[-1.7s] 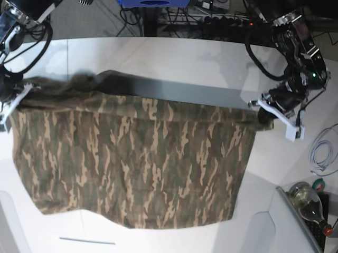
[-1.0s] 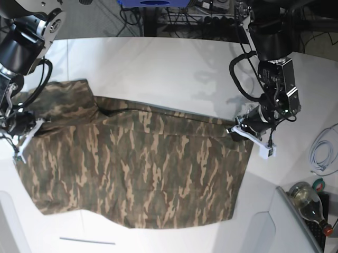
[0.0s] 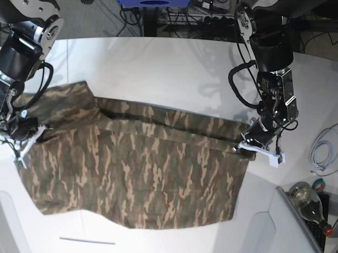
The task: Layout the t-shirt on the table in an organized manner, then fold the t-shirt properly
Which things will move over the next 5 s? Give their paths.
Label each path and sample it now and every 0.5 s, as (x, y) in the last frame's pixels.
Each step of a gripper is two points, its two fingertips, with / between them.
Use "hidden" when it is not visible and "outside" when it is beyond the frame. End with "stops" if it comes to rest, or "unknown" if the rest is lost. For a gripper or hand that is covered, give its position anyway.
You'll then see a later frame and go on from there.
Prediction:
robot's left gripper: (246, 152)/(246, 152) (245, 150)/(244, 150) (245, 155)/(244, 156) (293, 148)/(276, 165) (311, 98)/(294, 110) (313, 97)/(296, 109) (308, 98)/(290, 109) (305, 87)/(287, 97) (290, 98)/(269, 105) (262, 132)/(244, 142) (250, 134)/(249, 135)
robot's right gripper: (40, 141)/(39, 141) (36, 143)/(35, 143) (40, 142)/(25, 139) (44, 108)/(29, 101) (56, 103)/(43, 95) (51, 98)/(50, 98) (53, 141)/(52, 141) (55, 174)/(55, 174) (48, 190)/(30, 180) (35, 127)/(19, 121) (34, 106)/(27, 91)

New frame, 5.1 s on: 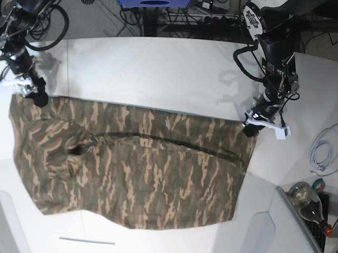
camouflage t-shirt: (128, 160) (128, 160) (133, 171) (140, 150) (147, 130) (149, 122) (149, 116) (150, 115) (152, 116) (160, 113) (162, 112)
robot's left gripper: (249, 134)/(248, 134) (249, 133)/(248, 134) (262, 151)/(261, 151) (268, 109)/(267, 109) (278, 91)/(277, 91) (282, 80)/(281, 81) (282, 77)/(281, 77) (285, 80)/(284, 80) (288, 85)/(288, 85) (301, 78)/(287, 85) (336, 82)/(319, 94)
robot's right gripper: (36, 107)/(30, 91) (25, 112)/(24, 104) (15, 131)/(15, 131) (23, 113)/(23, 113) (28, 86)/(27, 86) (30, 74)/(29, 74) (34, 66)/(33, 65) (36, 62)/(36, 62) (41, 61)/(41, 60) (27, 72)/(20, 61) (18, 132)/(8, 123)

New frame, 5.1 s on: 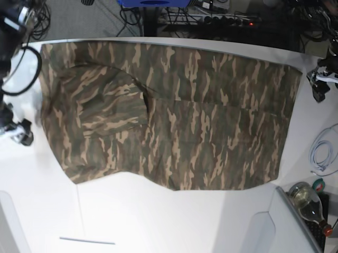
camouflage t-shirt: (162, 112) (162, 112) (162, 112) (167, 111) (173, 109) stops
robot's left gripper: outside/(322, 99) (287, 98)/(287, 98) (280, 98)/(280, 98) (281, 98)/(281, 98) (285, 99)/(285, 99) (292, 97)/(292, 97) (305, 93)/(305, 93) (305, 93)/(305, 93) (308, 98)/(308, 99) (307, 96)/(306, 96) (310, 97)/(309, 97)
robot's right gripper: (28, 147)/(16, 139) (56, 167)/(42, 161) (55, 156)/(55, 156) (59, 141)/(59, 141) (80, 102)/(72, 102) (76, 145)/(60, 141) (83, 145)/(69, 139) (76, 147)/(75, 146) (74, 157)/(63, 152) (80, 143)/(75, 141) (81, 143)/(80, 143)

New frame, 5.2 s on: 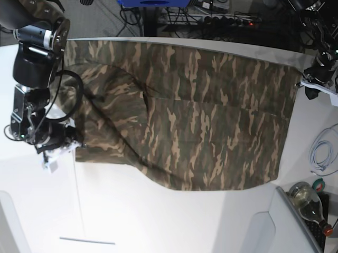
camouflage t-shirt: (171, 109) (170, 109) (170, 109) (170, 109) (170, 109) (169, 109) (167, 107) (165, 104) stops
robot's left gripper: (310, 98)/(310, 98) (311, 100)/(311, 100) (305, 122)/(302, 122) (287, 143)/(272, 150) (296, 144)/(281, 152) (279, 145)/(278, 146) (281, 149)/(281, 149) (285, 122)/(284, 122) (274, 93)/(273, 93) (304, 99)/(282, 101) (299, 136)/(281, 142)
robot's right gripper: (78, 146)/(78, 146) (70, 154)/(70, 153) (66, 155)/(66, 155) (67, 153)/(67, 153) (67, 150)/(67, 150) (66, 153)/(65, 152) (65, 152)/(65, 152) (66, 148)/(66, 147) stops

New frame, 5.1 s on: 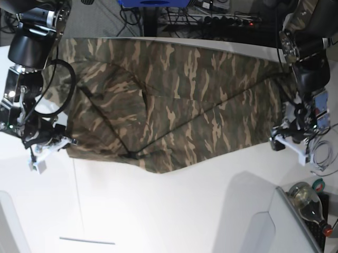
camouflage t-shirt: (163, 102) (163, 102) (163, 102) (163, 103) (164, 104) (163, 108) (160, 111) (160, 108) (160, 105) (158, 101) (160, 97)
robot's left gripper: (291, 143)/(273, 148) (286, 139)/(268, 144) (288, 131)/(270, 136) (278, 137)/(271, 139) (269, 144)/(268, 144) (274, 170)/(273, 170) (279, 192)/(278, 192) (268, 196)/(268, 196) (278, 171)/(277, 171) (270, 152)/(270, 152) (281, 149)/(280, 149)
robot's right gripper: (67, 147)/(66, 147) (67, 147)/(66, 147) (67, 147)/(66, 147) (67, 147)/(66, 147) (66, 147)/(66, 147) (64, 166)/(64, 166) (60, 187)/(59, 187) (63, 192)/(63, 192) (63, 165)/(63, 165) (46, 147)/(45, 147) (52, 133)/(52, 133)

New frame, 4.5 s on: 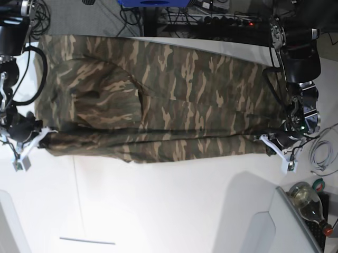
camouflage t-shirt: (158, 101) (160, 97) (162, 93) (162, 91) (162, 90) (162, 88) (162, 86) (162, 85) stops
robot's left gripper: (270, 152)/(270, 152) (281, 149)/(280, 149) (289, 134)/(288, 134) (289, 125)/(288, 125) (289, 121)/(288, 121) (289, 117)/(288, 117) (287, 111)/(286, 111) (287, 107)/(286, 107) (320, 127)/(302, 129) (328, 119)/(310, 122) (329, 119)/(311, 122)
robot's right gripper: (46, 147)/(45, 147) (52, 133)/(52, 133) (55, 118)/(55, 118) (57, 106)/(57, 106) (59, 98)/(58, 98) (55, 89)/(55, 89) (57, 85)/(57, 85) (68, 88)/(54, 89) (73, 143)/(59, 140) (84, 141)/(72, 139) (75, 135)/(75, 135)

